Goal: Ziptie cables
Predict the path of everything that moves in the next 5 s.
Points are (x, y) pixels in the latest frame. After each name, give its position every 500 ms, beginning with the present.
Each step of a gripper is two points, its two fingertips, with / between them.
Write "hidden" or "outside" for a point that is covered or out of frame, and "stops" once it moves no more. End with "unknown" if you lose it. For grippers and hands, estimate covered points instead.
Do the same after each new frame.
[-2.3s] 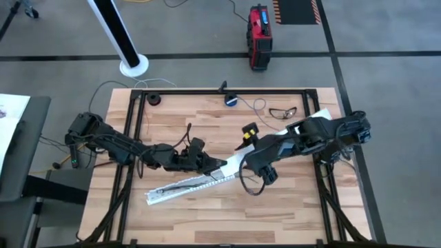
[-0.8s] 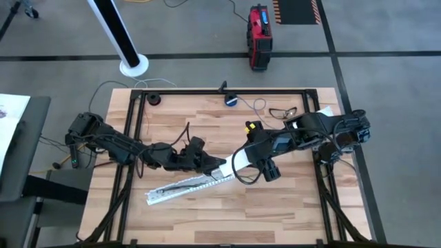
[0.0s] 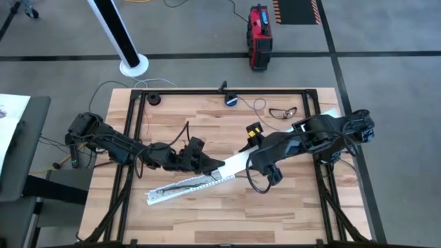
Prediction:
white cable duct cover: (278, 141) (278, 141) (276, 133) (274, 125) (271, 128) (267, 149) (267, 156) (269, 155) stops
left gripper: (225, 163)/(223, 165) (224, 163)/(223, 165) (218, 169)/(216, 172) (211, 176)/(209, 179) (206, 178)/(204, 182) (202, 175)/(199, 181) (205, 172)/(203, 178) (215, 170)/(212, 175) (222, 169)/(220, 173) (223, 169)/(223, 178) (223, 169)/(223, 179)
right gripper: (238, 152)/(246, 169) (238, 152)/(246, 169) (240, 138)/(245, 155) (241, 124)/(245, 141) (241, 124)/(243, 141) (237, 146)/(239, 162) (237, 155)/(239, 170) (240, 154)/(242, 169) (242, 153)/(245, 169) stops

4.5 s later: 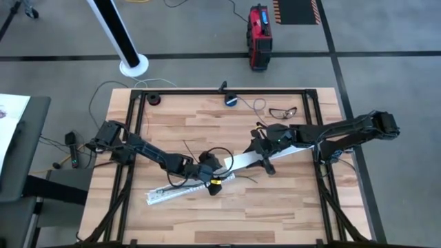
white slotted duct with cables: (191, 185) (191, 185) (194, 185) (194, 186) (192, 187) (192, 188) (190, 189) (186, 191) (183, 192) stops
left gripper: (223, 169)/(223, 178) (223, 169)/(223, 179) (220, 171)/(223, 180) (218, 172)/(222, 182) (216, 173)/(220, 183) (215, 173)/(220, 184) (214, 174)/(219, 184) (212, 175)/(217, 185) (210, 177)/(215, 186) stops
right gripper: (243, 152)/(246, 168) (243, 152)/(246, 168) (245, 153)/(248, 169) (250, 151)/(251, 164) (253, 155)/(254, 168) (253, 159)/(254, 172) (249, 159)/(252, 172) (246, 159)/(248, 172) (243, 160)/(245, 173) (240, 153)/(241, 166) (238, 157)/(241, 172)

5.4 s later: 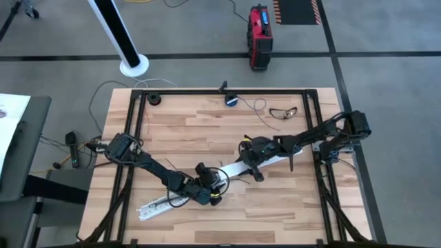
white cable duct cover: (260, 162) (255, 163) (253, 164) (252, 164) (252, 164) (252, 164) (252, 164) (251, 164) (251, 165) (249, 165) (247, 166)
right gripper: (235, 162)/(238, 176) (233, 163)/(238, 177) (233, 164)/(238, 177) (233, 164)/(238, 177) (233, 163)/(238, 176) (233, 163)/(238, 176) (233, 163)/(238, 176) (232, 165)/(237, 178) (230, 166)/(236, 179) (229, 167)/(234, 180) (227, 168)/(232, 181)

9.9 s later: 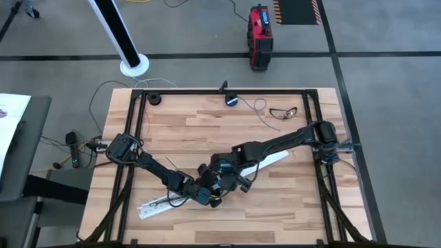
white cable duct cover: (248, 167) (249, 167) (249, 168) (250, 169) (252, 172) (254, 174) (255, 175) (256, 175) (255, 171) (253, 165) (254, 164)
right gripper: (220, 174)/(227, 185) (219, 174)/(225, 186) (218, 174)/(224, 187) (218, 175)/(224, 187) (219, 176)/(224, 188) (220, 177)/(224, 189) (220, 178)/(225, 189) (220, 178)/(225, 189) (220, 175)/(224, 187) (220, 170)/(225, 182) (222, 163)/(228, 174)

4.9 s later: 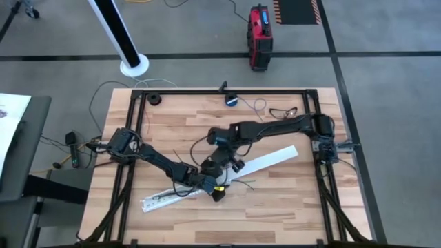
left gripper: (214, 174)/(219, 187) (210, 172)/(214, 186) (205, 174)/(211, 188) (200, 176)/(207, 190) (197, 180)/(203, 192) stops
right gripper: (222, 165)/(227, 176) (223, 155)/(231, 163) (223, 155)/(230, 163) (223, 155)/(230, 163) (223, 155)/(229, 163) (223, 156)/(230, 165) (224, 162)/(231, 172) (224, 165)/(232, 176) stops

